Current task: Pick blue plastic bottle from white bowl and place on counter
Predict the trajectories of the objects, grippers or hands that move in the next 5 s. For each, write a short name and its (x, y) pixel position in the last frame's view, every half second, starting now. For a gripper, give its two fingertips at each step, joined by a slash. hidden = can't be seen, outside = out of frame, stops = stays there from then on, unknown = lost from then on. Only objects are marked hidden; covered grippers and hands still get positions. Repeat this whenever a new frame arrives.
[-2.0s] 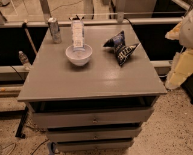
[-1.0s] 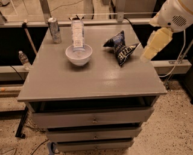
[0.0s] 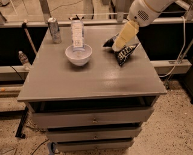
robot gripper with yellow fingers: (115, 49)/(127, 21) (111, 48)/(124, 21) (100, 44)/(113, 21) (88, 41)/(102, 22) (78, 41)/(92, 23) (71, 40)/(85, 23) (67, 39)/(81, 23) (66, 40)/(80, 26) (67, 40)/(80, 28) (69, 39)/(79, 32) (70, 39)/(78, 33)

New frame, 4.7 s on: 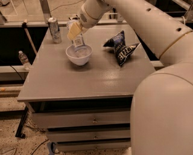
blue-labelled plastic bottle: (77, 38) (78, 36) (80, 32) (84, 26) (85, 23) (85, 22) (86, 26) (85, 35) (84, 47) (84, 55) (82, 63)
robot gripper with yellow fingers: (69, 39)/(78, 33) (71, 37)/(79, 32) (73, 33)/(81, 28) (76, 28)/(84, 23) (79, 25)/(86, 20) (80, 26)/(87, 20) (81, 31)/(88, 23) (82, 41)/(87, 32) (82, 52)/(85, 42) (82, 60)/(84, 50) (80, 68)/(82, 58)

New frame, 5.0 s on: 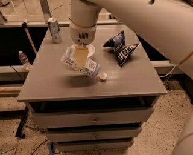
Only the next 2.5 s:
blue-labelled plastic bottle: (82, 63) (85, 64) (87, 66) stops
robot gripper with yellow fingers: (80, 68)/(82, 58) (82, 70)/(84, 60) (84, 72)/(86, 61) stops

